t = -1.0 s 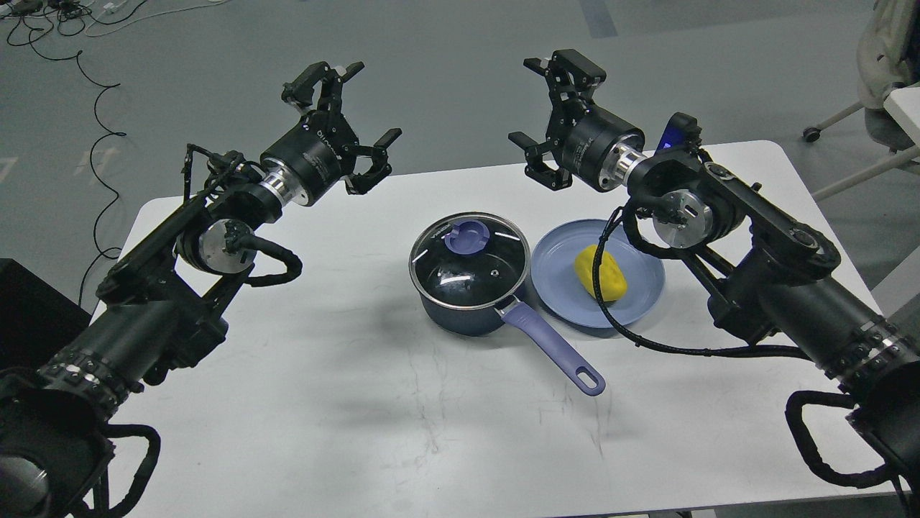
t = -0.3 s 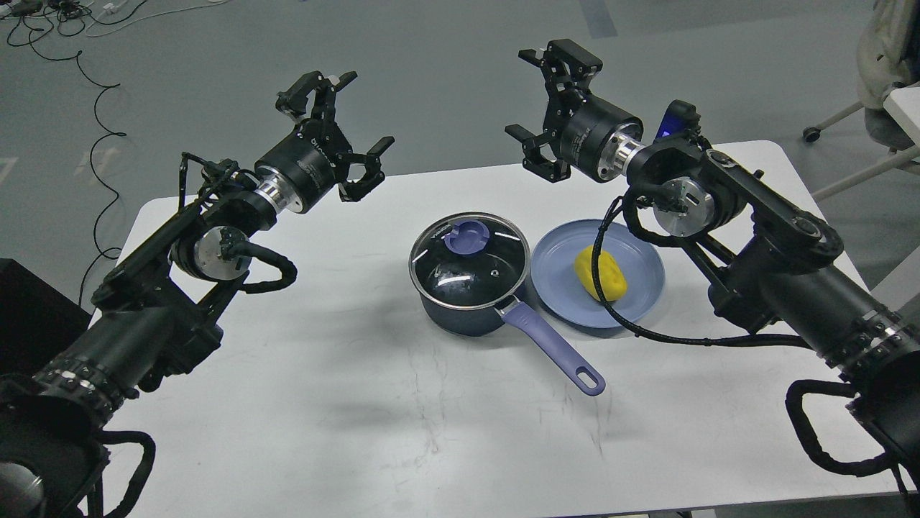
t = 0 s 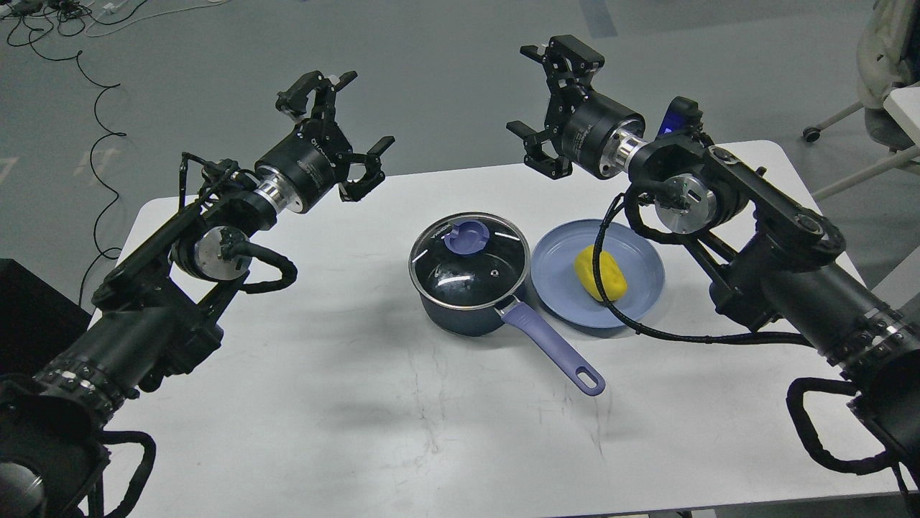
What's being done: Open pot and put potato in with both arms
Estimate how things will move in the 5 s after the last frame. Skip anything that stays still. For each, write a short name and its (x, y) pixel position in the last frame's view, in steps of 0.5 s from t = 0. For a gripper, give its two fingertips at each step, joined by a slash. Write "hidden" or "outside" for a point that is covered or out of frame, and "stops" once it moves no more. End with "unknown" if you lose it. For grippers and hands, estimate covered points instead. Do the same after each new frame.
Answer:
robot's left gripper: (347, 74)/(385, 132) (326, 59)/(367, 115) (315, 47)/(356, 105) (400, 7)/(387, 52) (533, 166)/(487, 129) (496, 249)/(462, 202) (497, 249)/(462, 204) (490, 261)/(457, 215) (490, 251)/(455, 209) (487, 248)/(466, 222) (486, 248)/(466, 225)
robot's right gripper: (523, 57)/(509, 126) (523, 57)/(509, 126) (522, 58)/(509, 127) (560, 39)/(544, 108) (653, 68)/(625, 131) (685, 82)/(656, 143) (685, 93)/(658, 153) (684, 99)/(658, 159) (686, 108)/(660, 167) (688, 114)/(665, 172) (693, 118)/(670, 176)

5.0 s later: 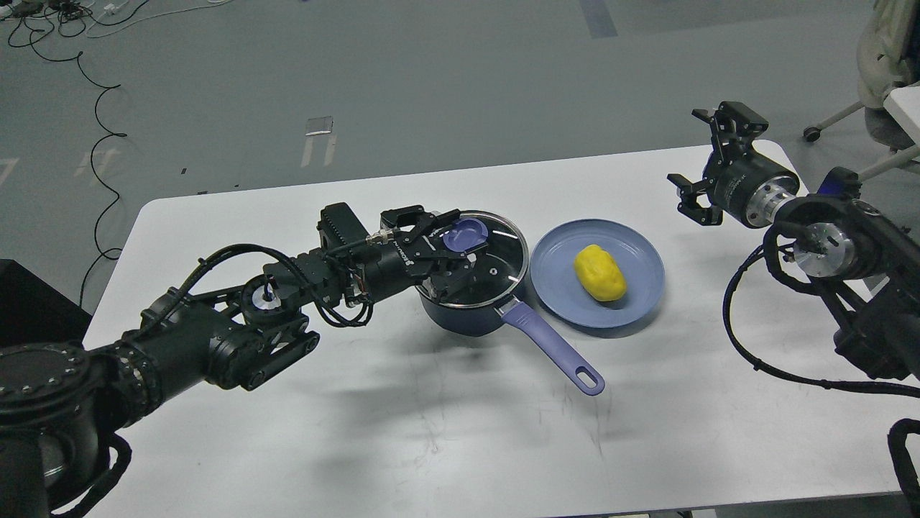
glass lid with blue knob: (469, 260) (467, 236) (392, 222) (344, 274) (307, 317) (298, 313) stops
yellow potato: (601, 273) (601, 273) (601, 273) (601, 273) (601, 273) (601, 273) (601, 273) (601, 273) (601, 273) (585, 253) (502, 221)
robot's left gripper: (486, 248)/(466, 225) (494, 219)/(473, 197) (391, 196)/(368, 177) (329, 268)/(307, 253) (319, 308)/(283, 285) (303, 290)/(260, 272) (248, 143)/(214, 163) (217, 52)/(240, 113) (214, 53)/(240, 115) (217, 58)/(241, 119) (223, 53)/(247, 115)
robot's right gripper: (694, 118)/(670, 177) (693, 125)/(672, 183) (683, 133)/(665, 190) (673, 136)/(657, 194) (673, 138)/(657, 195) (660, 131)/(654, 189) (604, 186)/(646, 205) (590, 246)/(636, 249) (578, 264)/(608, 262) (573, 246)/(599, 244) (473, 204)/(501, 203)

